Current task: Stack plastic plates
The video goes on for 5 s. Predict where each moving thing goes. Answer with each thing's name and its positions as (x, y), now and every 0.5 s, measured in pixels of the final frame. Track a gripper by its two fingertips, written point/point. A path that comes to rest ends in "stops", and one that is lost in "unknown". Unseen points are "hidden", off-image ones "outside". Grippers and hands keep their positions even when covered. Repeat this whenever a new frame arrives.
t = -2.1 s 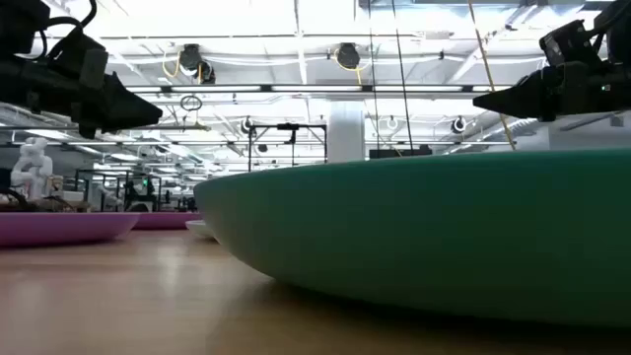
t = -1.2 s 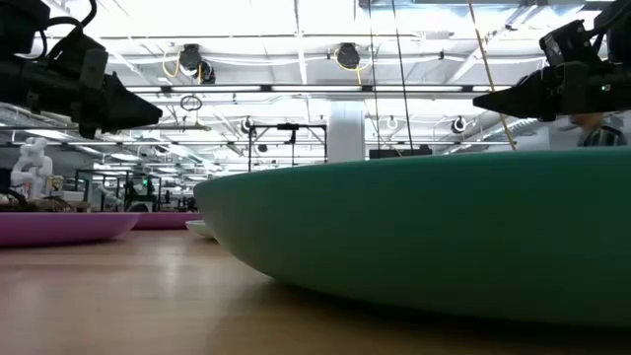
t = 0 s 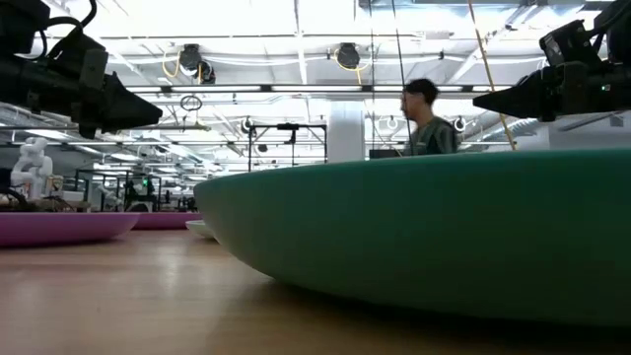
robot's left gripper: (158, 118)/(161, 112) (160, 90)/(163, 80) (154, 57)/(156, 46) (154, 56)/(156, 45) (159, 78)/(162, 72) (147, 29)/(150, 21) (143, 32)/(145, 23) stops
robot's right gripper: (476, 115)/(475, 116) (472, 81)/(472, 84) (443, 51)/(443, 51) (406, 50)/(405, 51) (442, 97)/(442, 97) (446, 165)/(445, 165) (422, 158)/(421, 159) (394, 98)/(389, 115) (379, 85)/(378, 110) (474, 166)/(466, 172) (466, 202)/(460, 200)

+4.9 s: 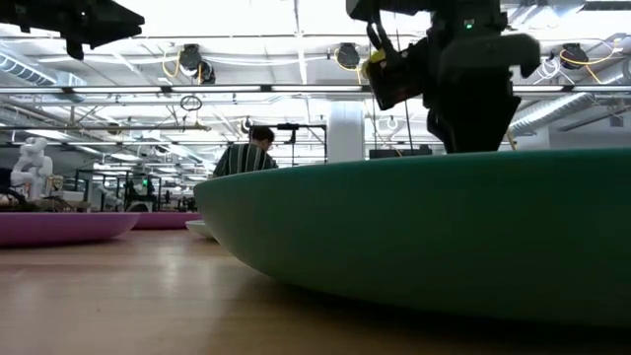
green plastic plate: (473, 237) (473, 237) (498, 227) (402, 156) (321, 107) (297, 150) (295, 174) (293, 190) (298, 201) (294, 213) (294, 213)
robot's right gripper: (468, 195)/(462, 195) (462, 230)/(457, 225) (473, 226)/(473, 226) (435, 157)/(435, 158) (344, 108)/(344, 108) (343, 154)/(343, 154) (347, 172)/(348, 172) (348, 182)/(348, 183) (351, 189)/(352, 189) (347, 186)/(355, 191) (321, 181)/(328, 184)

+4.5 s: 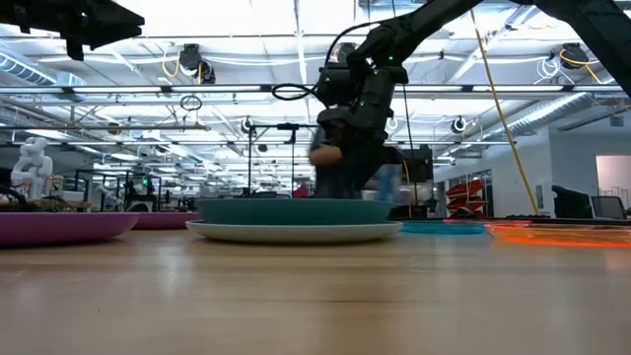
robot's left gripper: (143, 30)/(145, 21) (143, 31)/(145, 22) (143, 33)/(145, 24) (143, 33)/(145, 25) (143, 33)/(145, 25) (145, 29)/(146, 18) (184, 65)/(188, 57) (177, 149)/(185, 148) (176, 164)/(180, 164) (169, 196)/(176, 197) (183, 200)/(190, 200)
robot's right gripper: (347, 186)/(355, 191) (321, 181)/(328, 184) (296, 195)/(297, 195) (302, 227)/(302, 227) (303, 228)/(303, 228) (314, 165)/(314, 165) (341, 132)/(341, 132) (355, 78)/(355, 78) (374, 90)/(374, 90) (381, 90)/(380, 90) (381, 90)/(380, 90)

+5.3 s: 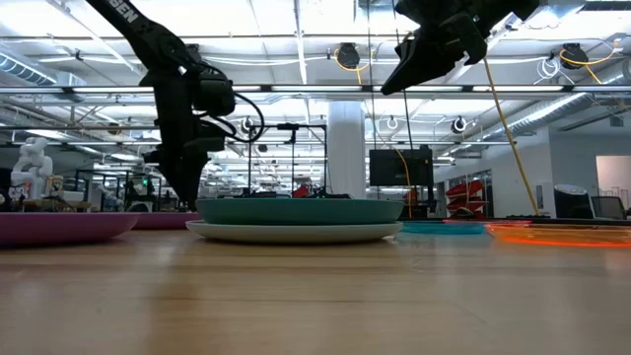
purple plastic plate: (162, 220) (160, 218) (158, 217) (164, 207) (208, 163) (268, 131) (298, 125) (289, 156) (284, 169) (290, 177) hidden
robot's left gripper: (186, 200)/(194, 200) (183, 220)/(190, 221) (184, 224)/(187, 225) (185, 207)/(185, 207) (210, 152)/(210, 152) (273, 100)/(273, 100) (291, 109)/(291, 109) (288, 143)/(288, 143) (283, 147)/(283, 147) (281, 150)/(281, 149) (277, 153)/(278, 151)

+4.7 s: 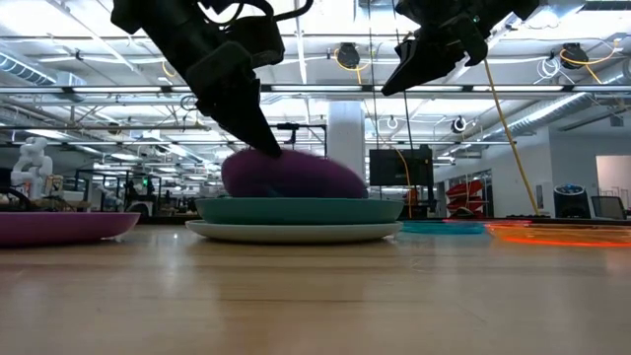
purple plastic plate: (41, 229) (41, 229) (41, 229) (41, 229) (41, 229) (43, 228) (48, 218) (67, 182) (106, 164) (159, 154) (216, 148)
robot's left gripper: (277, 153)/(278, 151) (263, 157)/(262, 156) (149, 161)/(142, 160) (56, 173)/(33, 175) (5, 217)/outside outside outside (36, 170)/(36, 170) (84, 150)/(84, 150) (126, 145)/(126, 145) (199, 126)/(199, 126)

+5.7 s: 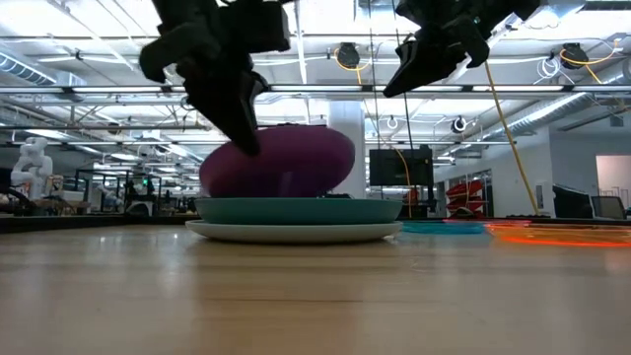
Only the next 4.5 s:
purple plastic plate: (277, 167) (282, 182) (286, 206) stops
robot's left gripper: (254, 152)/(254, 152) (261, 152)/(259, 152) (261, 153)/(257, 153) (261, 148)/(251, 149) (242, 109)/(236, 110) (254, 105)/(254, 106) (233, 121)/(232, 124) (230, 123)/(229, 125) stops
robot's right gripper: (383, 93)/(383, 93) (383, 93)/(382, 93) (383, 93)/(382, 93) (383, 95)/(383, 95) (415, 141)/(415, 141) (465, 185)/(465, 185) (482, 212)/(489, 212) (473, 217)/(486, 217) (476, 229)/(488, 229) (478, 229)/(483, 229)

